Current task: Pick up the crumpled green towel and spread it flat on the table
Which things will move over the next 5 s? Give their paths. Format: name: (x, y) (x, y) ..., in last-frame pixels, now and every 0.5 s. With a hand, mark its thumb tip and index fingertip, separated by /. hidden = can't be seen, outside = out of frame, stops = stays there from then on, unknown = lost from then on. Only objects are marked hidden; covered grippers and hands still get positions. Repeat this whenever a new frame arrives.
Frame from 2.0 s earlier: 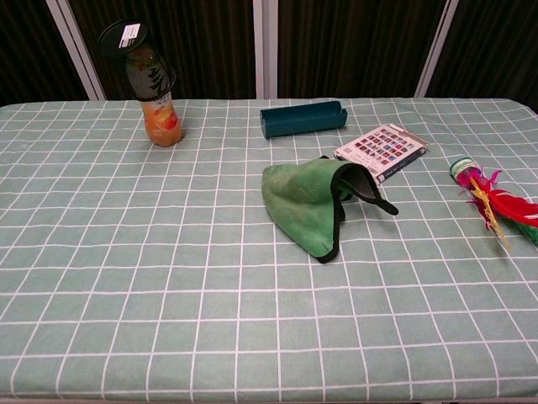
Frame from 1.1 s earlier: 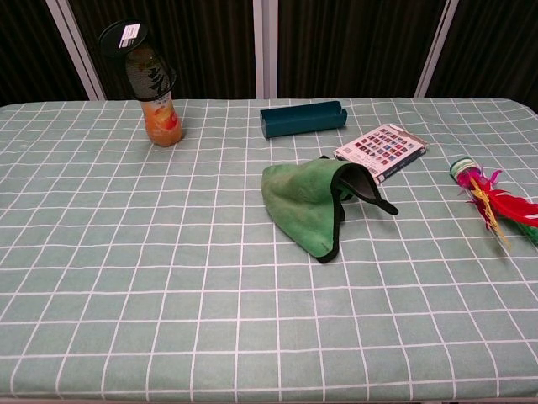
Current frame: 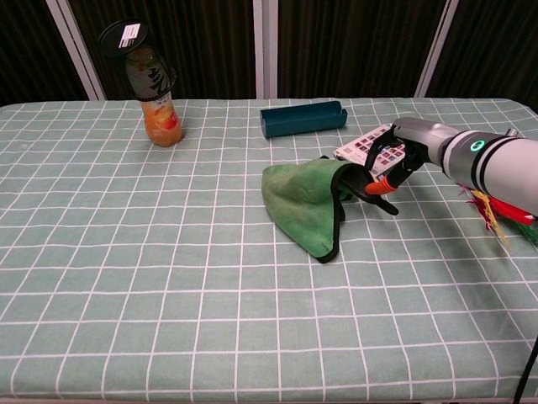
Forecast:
green towel with black trim: (316, 200) (314, 201) (310, 198) (302, 181) (290, 157) (258, 153) (234, 142) (230, 140) (228, 140) (224, 137) (218, 135)
left robot hand: outside outside outside outside outside (90, 169)/(103, 108) (159, 162)/(156, 126) (194, 169)/(184, 136) (191, 170)/(180, 150) (170, 165)/(159, 158) (142, 131)/(124, 131)
right robot hand: (366, 189)/(367, 172) (353, 197)/(354, 177) (345, 182)/(346, 165) (319, 127)/(317, 111) (273, 62)/(266, 43) (243, 58)/(239, 38) (212, 44)/(212, 23) (203, 40)/(205, 21) (203, 40)/(205, 20) (221, 42)/(221, 22) (261, 51)/(258, 30)

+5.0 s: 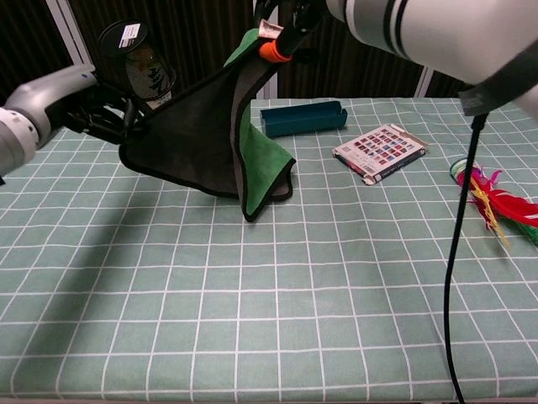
green towel with black trim: (219, 136) (208, 119) (207, 91) (211, 83) (219, 166) (245, 229) (255, 241) (256, 241) stops
left robot hand: (145, 135)/(126, 135) (109, 78)/(92, 75) (97, 31)/(82, 25) (92, 33)/(78, 29) (89, 132)/(66, 129) (99, 180)/(71, 177) (102, 196)/(89, 181) (116, 227)/(129, 185) (150, 285)/(170, 248) (174, 308)/(195, 273) (194, 305)/(210, 279)
right robot hand: (260, 51)/(257, 30) (280, 46)/(271, 25) (291, 23)/(280, 9) (300, 30)/(289, 26) (314, 133)/(301, 115) (342, 194)/(325, 174) (374, 247)/(341, 196) (376, 180)/(345, 102) (406, 147)/(382, 65) (418, 144)/(395, 63) (424, 146)/(402, 66)

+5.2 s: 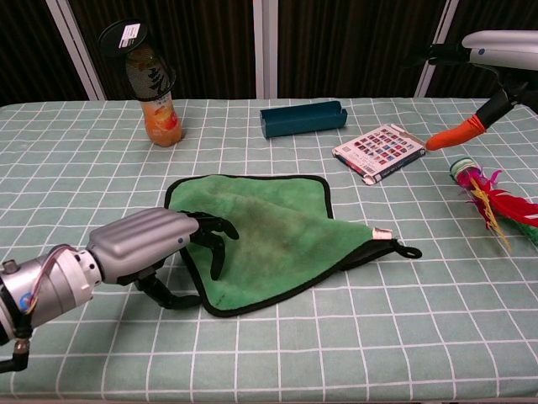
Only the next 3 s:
green towel with black trim: (261, 237) (265, 236) (256, 242) (242, 258) (236, 260) stops
left robot hand: (202, 300)/(214, 279) (211, 287)/(221, 281) (176, 274)/(182, 269) (132, 287)/(138, 282) (109, 283)/(117, 248) (41, 228)/(45, 146) outside
right robot hand: (426, 146)/(404, 66) (430, 146)/(409, 67) (431, 141)/(412, 62) (424, 146)/(401, 69) (431, 144)/(410, 66) (478, 139)/(459, 53) outside

